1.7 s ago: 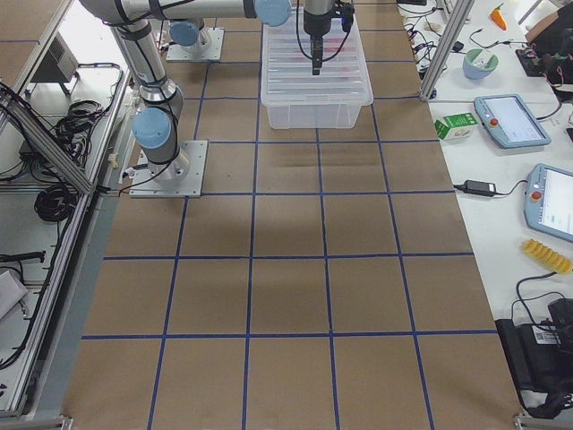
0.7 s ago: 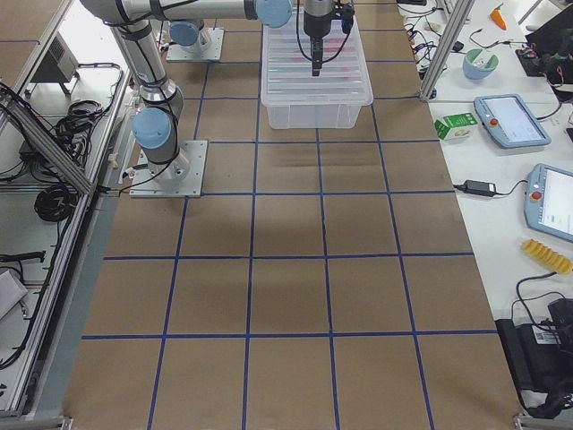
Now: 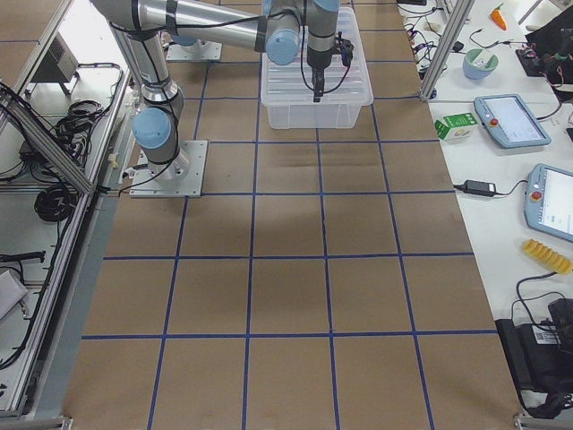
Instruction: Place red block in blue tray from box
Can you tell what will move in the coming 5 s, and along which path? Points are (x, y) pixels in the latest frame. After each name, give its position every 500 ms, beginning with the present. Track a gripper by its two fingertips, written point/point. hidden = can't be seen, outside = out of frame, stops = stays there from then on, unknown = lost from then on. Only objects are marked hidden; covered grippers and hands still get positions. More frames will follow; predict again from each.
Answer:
clear plastic box lid: (314, 54) (315, 56) (315, 59) (316, 66) (317, 78) (317, 83) stops
black gripper: (317, 102)/(317, 98) (319, 112)/(319, 108) (320, 122)/(320, 117) (322, 134)/(322, 130) (322, 149)/(322, 145) (323, 156)/(323, 151) (325, 160)/(325, 155) (328, 127)/(328, 122) (325, 98)/(325, 94) (320, 74)/(320, 71) (320, 74)/(320, 71)

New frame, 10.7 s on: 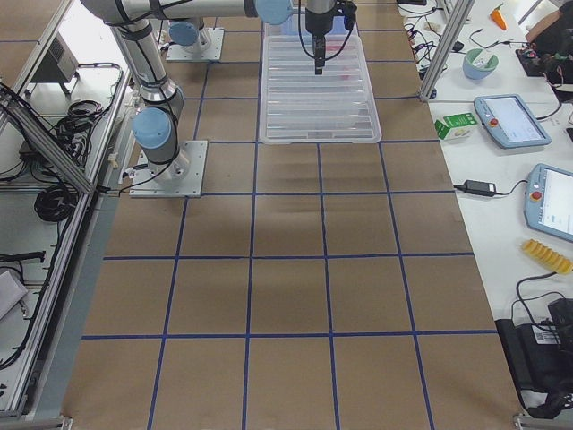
clear plastic box lid: (318, 88) (318, 88) (318, 88) (318, 88) (318, 88) (318, 88) (318, 88) (317, 79) (316, 69) (315, 60) (315, 57)
black gripper: (319, 74)/(319, 71) (319, 75)/(319, 71) (320, 76)/(320, 72) (322, 87)/(322, 84) (324, 111)/(324, 107) (322, 139)/(322, 134) (319, 168)/(319, 162) (318, 161)/(318, 156) (318, 146)/(318, 141) (319, 131)/(319, 126) (321, 115)/(321, 110)

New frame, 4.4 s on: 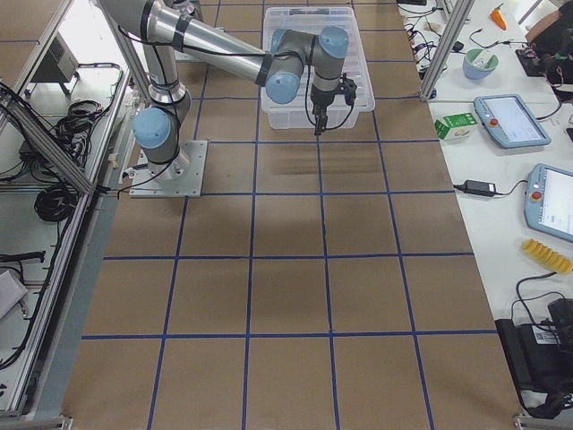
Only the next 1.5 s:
black gripper: (318, 135)/(318, 131) (321, 119)/(321, 115) (324, 103)/(324, 99) (326, 90)/(326, 86)

